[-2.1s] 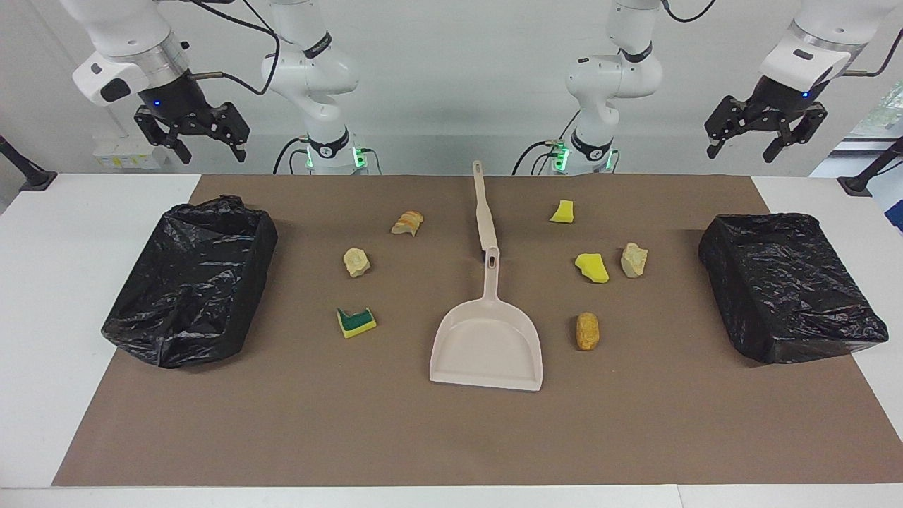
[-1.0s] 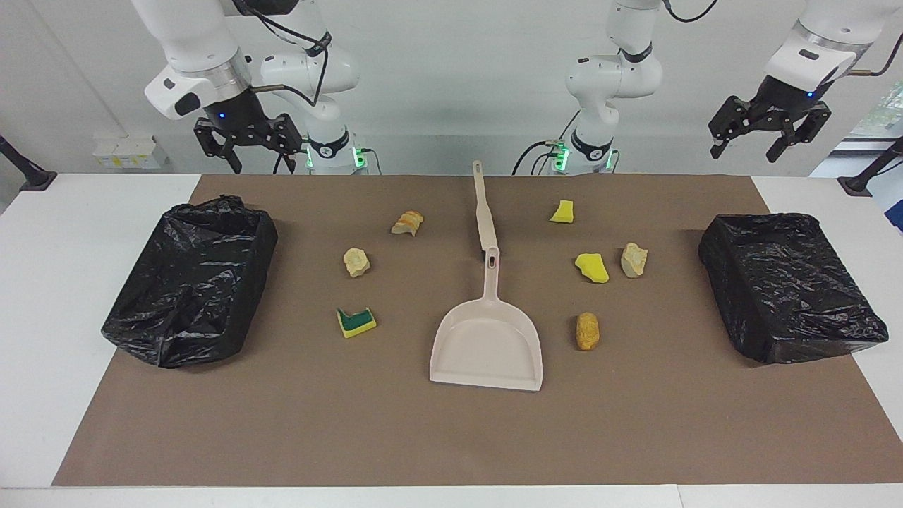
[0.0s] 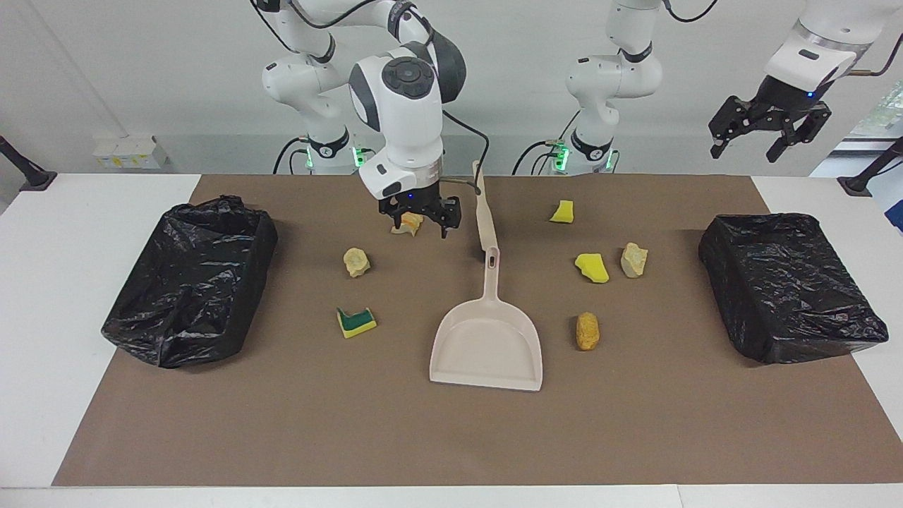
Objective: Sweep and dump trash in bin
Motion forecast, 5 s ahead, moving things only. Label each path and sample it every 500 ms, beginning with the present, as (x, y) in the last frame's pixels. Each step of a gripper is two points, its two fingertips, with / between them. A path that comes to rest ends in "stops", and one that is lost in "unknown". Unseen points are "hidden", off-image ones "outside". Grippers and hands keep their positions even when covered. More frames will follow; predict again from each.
beige dustpan: (487, 339) (487, 339) (487, 339) (487, 338) (486, 338) (485, 345) (466, 342) (424, 311) (402, 293) (388, 276) (385, 262)
robot's left gripper: (719, 154)/(771, 157) (719, 154)/(771, 157) (719, 154)/(771, 157) (719, 154)/(771, 157) (719, 154)/(771, 157) (711, 152)/(764, 156) (652, 146)/(704, 152) (543, 149)/(584, 155) (494, 173)/(529, 175) (470, 188)/(502, 189) (471, 192)/(488, 192)
robot's right gripper: (400, 226)/(442, 235) (449, 245)/(488, 257) (464, 267)/(503, 276) (473, 273)/(498, 275) (479, 276)/(492, 276) (478, 281)/(491, 281) (444, 272)/(458, 271) (380, 245)/(394, 241) (341, 248)/(351, 239) (322, 262)/(326, 250) (321, 256)/(322, 244)

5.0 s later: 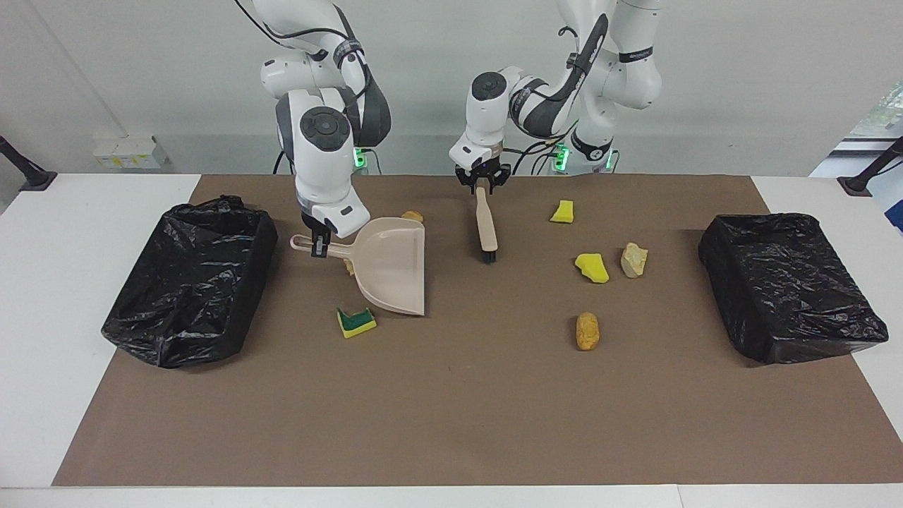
beige dustpan: (385, 262) (387, 258) (387, 258) (397, 258) (437, 261) (463, 274) (472, 274) stops
beige hand brush: (484, 216) (485, 219) (512, 237) (561, 274) (592, 310) (621, 329) (621, 319) (622, 286) (635, 256) (657, 255) (673, 252)
golden-brown bread roll: (587, 330) (587, 330) (587, 330) (587, 330) (587, 330) (587, 328) (585, 315) (583, 285) (583, 270) stops
robot's left gripper: (471, 192)/(488, 192) (479, 193)/(488, 193) (506, 207)/(515, 208) (568, 241)/(579, 244) (621, 280)/(631, 287) (657, 321)/(664, 331) (659, 323)/(664, 333) (653, 273)/(658, 282) (667, 241)/(673, 249) (677, 222)/(687, 227) (667, 216)/(678, 216)
robot's right gripper: (321, 256)/(323, 244) (323, 256)/(323, 244) (323, 256)/(323, 244) (330, 256)/(330, 244) (381, 255)/(381, 244) (409, 266)/(410, 256) (418, 266)/(419, 256) stops

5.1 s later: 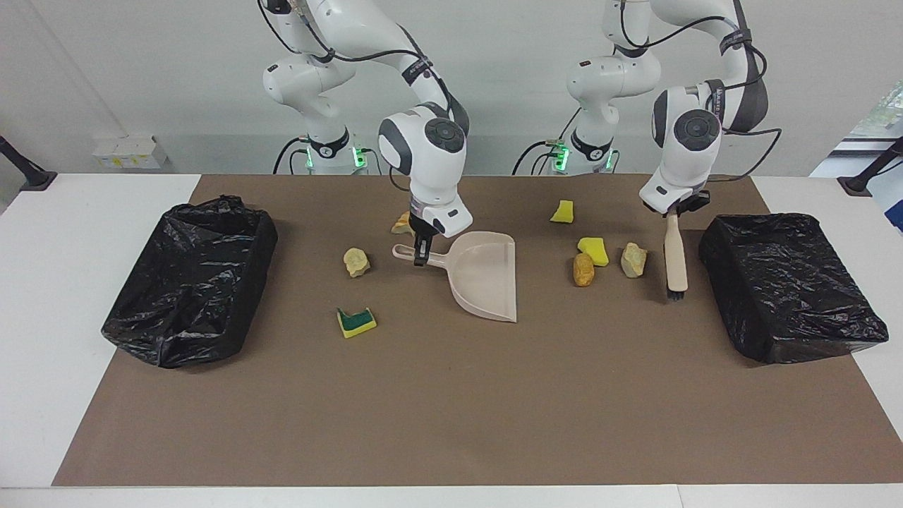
beige dustpan: (477, 272) (477, 272) (477, 272) (477, 272) (477, 272) (477, 272) (475, 271) (472, 266) (468, 257) (466, 252) (464, 250)
beige hand brush: (674, 251) (662, 243) (615, 245) (567, 250) (531, 253) (525, 234) (558, 196) (577, 179) (581, 179) (575, 190) (564, 215)
yellow sponge piece: (594, 250) (594, 250) (579, 248) (541, 248) (502, 250) (488, 248) (486, 248) (481, 242) (473, 234) (469, 229) (468, 227)
small yellow sponge wedge: (563, 212) (563, 212) (563, 212) (563, 212) (563, 212) (563, 212) (563, 212) (563, 212) (563, 212) (562, 214) (550, 236)
pale croissant piece: (634, 260) (634, 260) (599, 265) (553, 271) (513, 275) (488, 278) (488, 277) (485, 271) (480, 261) (477, 256) (476, 254)
golden-brown bread roll: (583, 270) (583, 270) (566, 268) (530, 278) (497, 297) (498, 302) (498, 301) (498, 294) (496, 283) (494, 277) (492, 275)
robot's left gripper: (666, 215)/(677, 214) (646, 210)/(656, 208) (595, 213)/(604, 212) (548, 220)/(557, 219) (508, 226)/(517, 225) (507, 202)/(517, 201) (534, 163)/(543, 160) (543, 156)/(550, 149) (544, 162)/(550, 155) (539, 176)/(545, 169) (533, 198)/(538, 191)

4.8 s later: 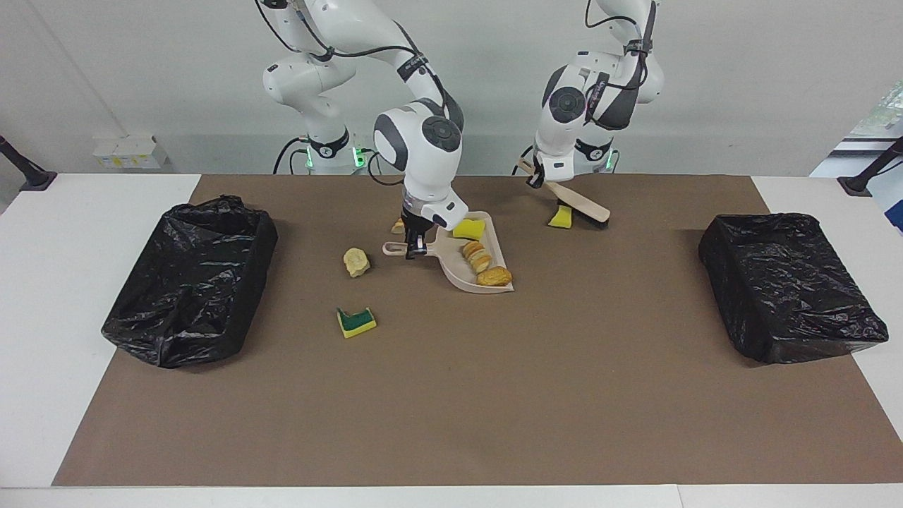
beige dustpan: (466, 251) (463, 248) (461, 250) (459, 251) (458, 251) (454, 253) (440, 256) (403, 249) (328, 258) (246, 260) (177, 249)
beige hand brush: (571, 198) (556, 233) (543, 242) (525, 243) (499, 233) (494, 224) (515, 222) (529, 227) (515, 228) (486, 211) (480, 207)
yellow sponge piece: (468, 229) (467, 226) (467, 228) (467, 229) (463, 231) (456, 233) (446, 234) (412, 227) (342, 233) (265, 234) (206, 229)
small yellow sponge wedge: (562, 217) (538, 256) (524, 263) (507, 261) (481, 252) (464, 252) (454, 257) (416, 251) (342, 259) (259, 261) (197, 257)
pale croissant piece: (477, 255) (474, 253) (473, 255) (472, 256) (460, 253) (444, 253) (431, 255) (392, 248) (317, 255) (234, 255) (172, 244)
golden-brown bread roll: (494, 277) (491, 274) (489, 277) (485, 278) (472, 275) (456, 273) (442, 277) (400, 271) (321, 280) (231, 280) (166, 271)
robot's left gripper: (536, 186)/(542, 180) (523, 214)/(529, 209) (518, 215)/(527, 214) (531, 216)/(540, 217) (491, 199)/(500, 202) (490, 191)/(500, 193) (510, 188)/(520, 189) (521, 192)/(531, 192) (507, 198)/(517, 198) (472, 178)/(481, 177) (472, 180)/(481, 179)
robot's right gripper: (410, 258)/(408, 248) (407, 255)/(406, 245) (405, 254)/(405, 244) (405, 253)/(404, 243) (404, 253)/(404, 242) (401, 253)/(401, 243) (383, 256)/(383, 245) (338, 240)/(341, 230) (253, 250)/(258, 238) (162, 240)/(170, 229) (83, 218)/(92, 207)

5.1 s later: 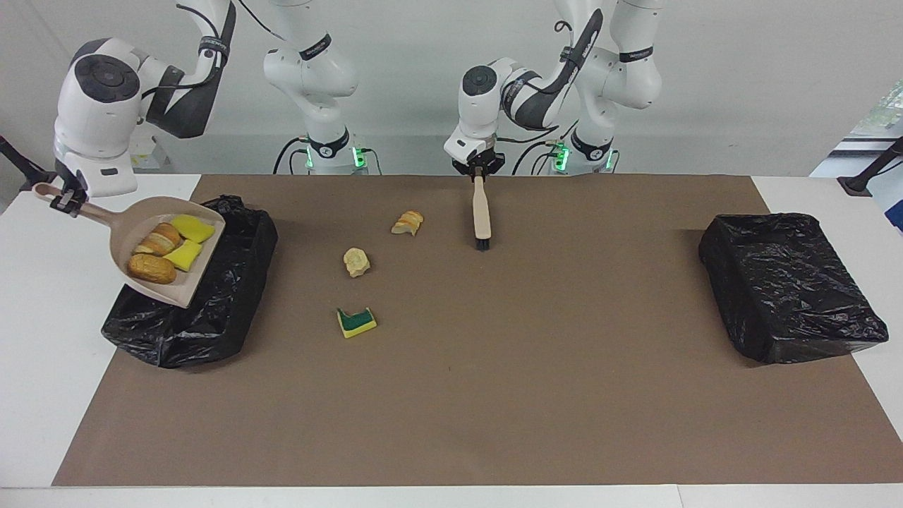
beige dustpan: (161, 246) (142, 226) (152, 221) (200, 231) (268, 245) (324, 261) (368, 274) (420, 285) (468, 302) (484, 315) (492, 313)
yellow sponge piece: (192, 227) (229, 231) (225, 236) hidden (223, 237) stops
small yellow sponge wedge: (183, 255) (221, 262) (211, 270) hidden (209, 271) stops
pale croissant piece: (158, 241) (209, 254) (194, 263) stops
golden-brown bread roll: (151, 268) (222, 281) (228, 277) hidden (229, 277) stops
robot's left gripper: (472, 181)/(481, 180) (470, 183)/(485, 183) (475, 196)/(509, 195) (539, 211)/(578, 211) (622, 201)/(667, 204) (685, 180)/(737, 183) (705, 190)/(759, 194) (705, 187)/(760, 191) (711, 166)/(769, 169) stops
robot's right gripper: (69, 213)/(78, 202) (53, 195)/(60, 182) (51, 181)/(60, 169) (109, 201)/(118, 190) (193, 208)/(204, 198) (274, 210)/(287, 202) (342, 208)/(356, 205) (412, 218)/(425, 217) (471, 244)/(483, 245) (477, 256)/(489, 256) (481, 235)/(511, 232)

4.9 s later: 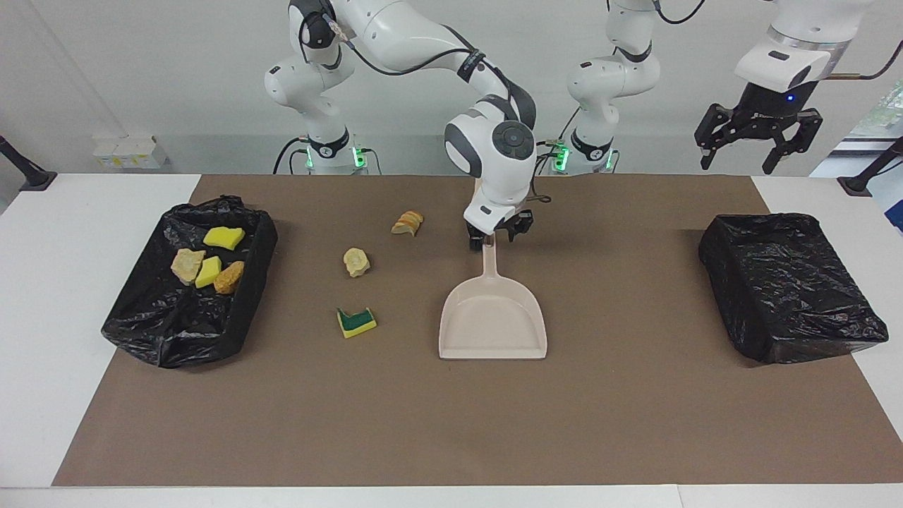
beige hand brush: (477, 207) (477, 207) (477, 207) (477, 207) (472, 207) (455, 204) (408, 219) (361, 235) (331, 246) stops
robot's left gripper: (709, 166)/(767, 169) (711, 166)/(769, 168) (711, 163)/(767, 166) (702, 164)/(756, 167) (705, 162)/(758, 165) (707, 160)/(760, 162) (699, 163)/(752, 165) (639, 176)/(690, 183) (536, 201)/(581, 206) (476, 227)/(515, 231) (468, 247)/(504, 250)
robot's right gripper: (483, 242)/(508, 240) (471, 204)/(506, 203) (466, 175)/(498, 180) (465, 177)/(491, 181) (474, 179)/(483, 180) (460, 175)/(469, 176) (400, 175)/(410, 177) (353, 195)/(364, 196) (327, 204)/(338, 205) stops

